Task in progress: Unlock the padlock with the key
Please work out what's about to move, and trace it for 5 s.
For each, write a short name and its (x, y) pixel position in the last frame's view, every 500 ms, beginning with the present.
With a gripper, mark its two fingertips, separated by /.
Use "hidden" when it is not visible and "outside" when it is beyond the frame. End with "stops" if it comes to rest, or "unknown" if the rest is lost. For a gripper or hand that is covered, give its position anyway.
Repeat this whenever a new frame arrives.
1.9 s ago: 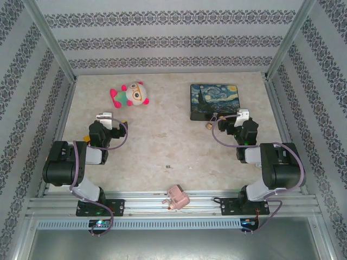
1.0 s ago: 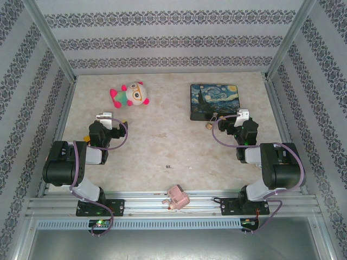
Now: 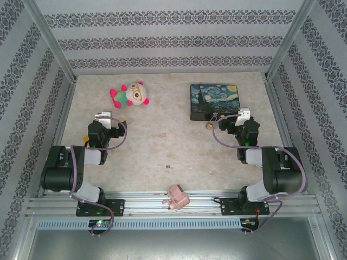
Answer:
Starry Night tin box: (215, 102) (215, 102) (215, 102) (215, 102) (215, 102) (204, 105) (186, 110) (172, 115) (172, 116) (172, 117) (171, 113)
brass padlock: (210, 124) (210, 124) (210, 124) (210, 124) (210, 124) (203, 126) (191, 130) (181, 133) (179, 136) stops
robot's left gripper: (104, 119)/(122, 120) (100, 109)/(118, 106) (143, 97)/(160, 95) (175, 97)/(191, 97) (187, 101)/(199, 101) (187, 102)/(193, 102) (169, 111)/(173, 110) (146, 123)/(151, 122) (146, 123)/(153, 122) (146, 123)/(154, 121) (147, 120)/(157, 118)
robot's right gripper: (223, 116)/(241, 115) (232, 108)/(251, 111) (236, 96)/(254, 102) (236, 102)/(249, 110) (233, 101)/(241, 108) (227, 102)/(233, 107) (208, 103)/(214, 106) (184, 112)/(191, 114) (185, 117)/(194, 119) (184, 116)/(194, 118) (183, 110)/(195, 112)

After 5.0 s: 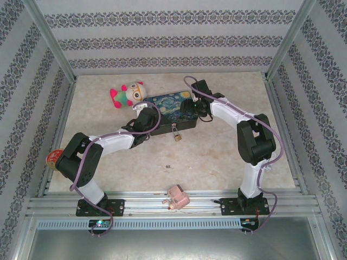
robot's left gripper: (147, 120)/(156, 118) (147, 120)/(164, 116) (144, 123)/(161, 119) (124, 130)/(140, 122) (116, 135)/(131, 124) (116, 137)/(129, 126) (117, 138)/(130, 127) (118, 138)/(131, 127) (119, 138)/(132, 127) (119, 138)/(133, 127) (124, 132)/(138, 123)
robot's right gripper: (183, 110)/(195, 112) (183, 115)/(199, 116) (185, 139)/(199, 136) (174, 168)/(181, 165) (169, 170)/(175, 166) (167, 170)/(172, 164) (168, 165)/(172, 161) (170, 161)/(174, 158) (171, 163)/(175, 159) (174, 161)/(174, 160) (177, 151)/(177, 151)

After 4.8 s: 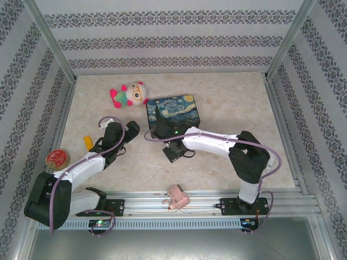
small silver key: hidden hidden hidden (190, 122) (186, 123) (185, 123) (185, 123) (184, 127) (182, 133) (181, 136) (179, 138)
robot's left gripper: (121, 136)/(135, 125) (133, 128)/(146, 122) (150, 120)/(161, 125) (176, 128)/(183, 140) (184, 123)/(189, 132) (186, 123)/(190, 128) (187, 125)/(188, 125) (185, 129)/(185, 129) (181, 141)/(181, 141) (177, 146)/(177, 146) (177, 146)/(177, 146)
robot's right gripper: (176, 155)/(176, 154) (182, 143)/(182, 143) (192, 126)/(193, 126) (190, 120)/(190, 120) (186, 118)/(187, 118) (186, 118)/(186, 118) (185, 118)/(186, 118) (186, 119)/(188, 120) (186, 127)/(189, 126) (183, 134)/(185, 132) (178, 138)/(180, 137)

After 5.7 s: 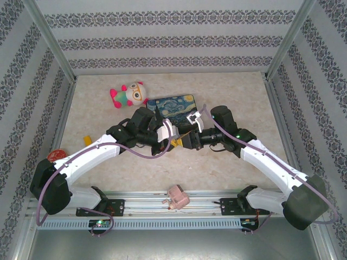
small silver key: (177, 141) (179, 138) (182, 133) (185, 115) (183, 109) (182, 108) (181, 107) (179, 114) (176, 120) (174, 126) (173, 126)
robot's left gripper: (177, 146)/(177, 146) (175, 145)/(175, 146) (168, 127)/(175, 141) (163, 110)/(172, 115) (173, 111)/(177, 114) (179, 108)/(180, 109) (179, 107)/(179, 107) (174, 109)/(174, 109) (171, 122)/(171, 122) (171, 125)/(171, 125) (171, 126)/(171, 126)
robot's right gripper: (177, 142)/(179, 141) (178, 142)/(178, 142) (185, 134)/(185, 134) (188, 116)/(188, 116) (186, 110)/(186, 110) (183, 110)/(183, 110) (183, 109)/(183, 109) (183, 114)/(184, 114) (189, 118)/(191, 116) (177, 128)/(178, 125) (174, 127)/(175, 125)

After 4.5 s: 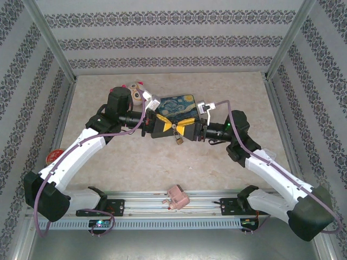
small silver key: (174, 126) (173, 126) (173, 126) (172, 126) (175, 124) (185, 119) (194, 120) (195, 122) (193, 121) (192, 120) (193, 118)
robot's left gripper: (171, 125)/(171, 125) (171, 126)/(171, 126) (171, 125)/(171, 125) (171, 125)/(171, 125) (171, 123)/(171, 124) (158, 109)/(168, 119) (161, 110)/(175, 116) (181, 115)/(188, 117) (190, 116)/(193, 116) (192, 117)/(194, 117) (194, 114)/(194, 114)
robot's right gripper: (177, 128)/(178, 125) (174, 127)/(175, 125) (174, 127)/(174, 125) (172, 128)/(173, 127) (174, 126)/(174, 126) (184, 122)/(184, 122) (199, 122)/(199, 122) (198, 125)/(198, 125) (195, 123)/(196, 123) (195, 122)/(195, 122) (195, 120)/(195, 120)

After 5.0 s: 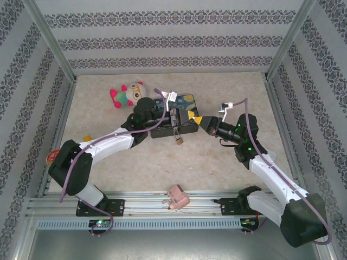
small silver key: (193, 118) (194, 116) (194, 116) (194, 116) (194, 115) (193, 115) (193, 115) (192, 117) (191, 119) (200, 126) (209, 133)
robot's left gripper: (194, 115)/(194, 115) (194, 115)/(194, 115) (193, 113)/(193, 113) (193, 113)/(193, 113) (193, 112)/(193, 112) (193, 112)/(193, 112) (193, 112)/(193, 112) (192, 111)/(192, 111) (179, 114)/(186, 111) (168, 116)/(180, 114) (169, 140)/(185, 140)
robot's right gripper: (195, 120)/(195, 120) (195, 117)/(196, 118) (196, 116)/(197, 117) (197, 116)/(197, 117) (196, 116)/(197, 117) (195, 116)/(196, 117) (195, 116)/(195, 116) (196, 115)/(196, 115) (197, 118)/(197, 119) (205, 124)/(205, 124) (210, 132)/(211, 132)

